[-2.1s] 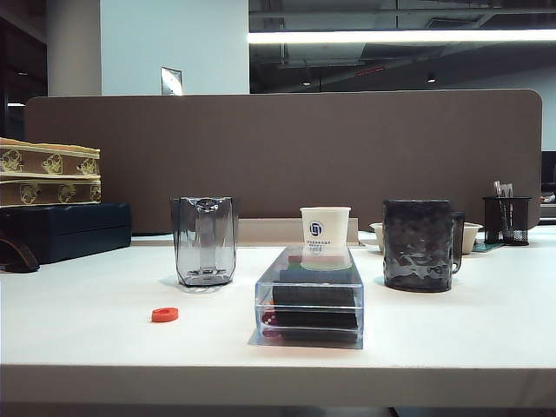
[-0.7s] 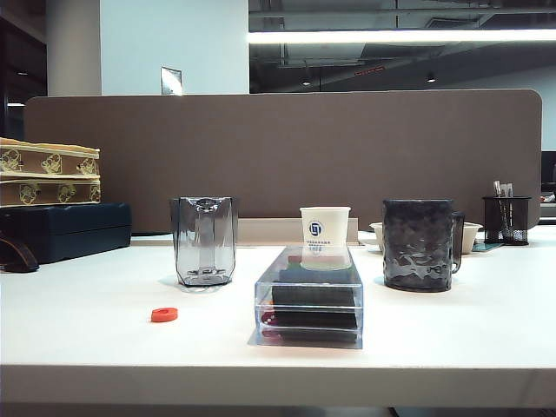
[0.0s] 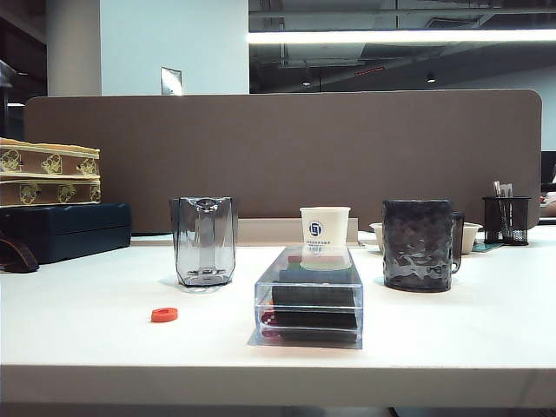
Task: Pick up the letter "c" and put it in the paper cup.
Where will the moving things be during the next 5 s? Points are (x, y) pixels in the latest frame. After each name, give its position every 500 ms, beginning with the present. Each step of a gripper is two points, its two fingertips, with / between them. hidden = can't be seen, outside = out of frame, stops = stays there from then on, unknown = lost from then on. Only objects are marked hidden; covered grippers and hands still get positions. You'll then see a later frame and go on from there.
robot's left gripper: outside/(10, 79) (74, 155)/(85, 155) (94, 192)/(106, 194) (120, 264)/(132, 269) (135, 278)/(150, 284) (146, 289)/(161, 296) (141, 314)/(156, 322) (153, 314)/(168, 320) (161, 312)/(176, 318) (165, 313)/(172, 317) (166, 311)/(174, 315)

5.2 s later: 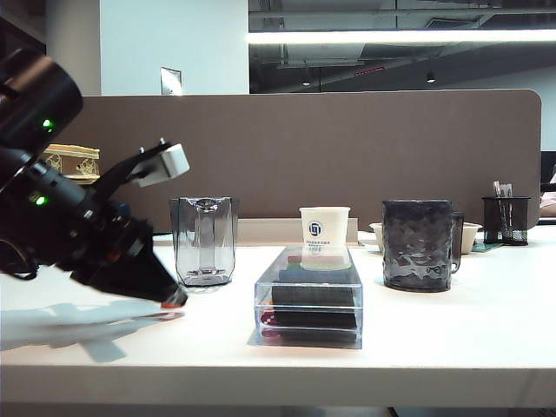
red letter c: (173, 301) (223, 256) (253, 209) (266, 164) (286, 154) (309, 154) (317, 166) (313, 188) (316, 204) (322, 202) hidden
robot's left gripper: (171, 303)/(180, 305) (212, 257)/(221, 258) (258, 199)/(267, 199) (264, 158)/(273, 160) (284, 149)/(293, 151) (308, 150)/(317, 152) (323, 155)/(331, 158) (310, 189)/(318, 191) (315, 195)/(326, 199) (312, 194)/(329, 200) (314, 196)/(332, 203)

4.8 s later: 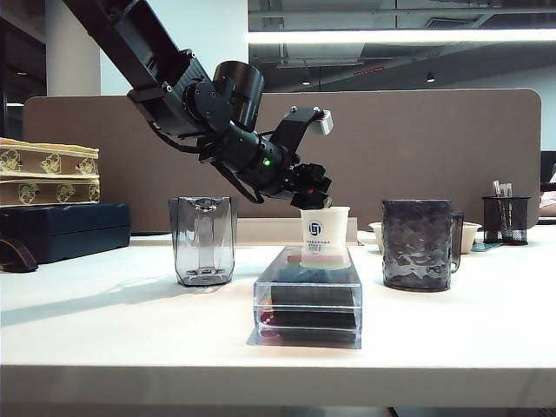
robot's left gripper: (313, 201)/(330, 208) (317, 172)/(336, 178) (312, 201)/(334, 207) (307, 211)/(330, 219) (312, 173)/(336, 179) (305, 132)/(321, 135) (282, 88)/(287, 88) (247, 38)/(252, 38) outside outside outside

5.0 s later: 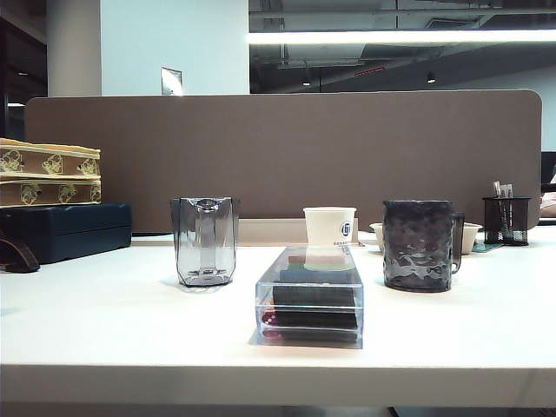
robot's left gripper: outside outside outside (8, 90)/(8, 90) (8, 133)/(8, 133) (14, 146)/(14, 146) (0, 151)/(0, 151) outside outside outside outside

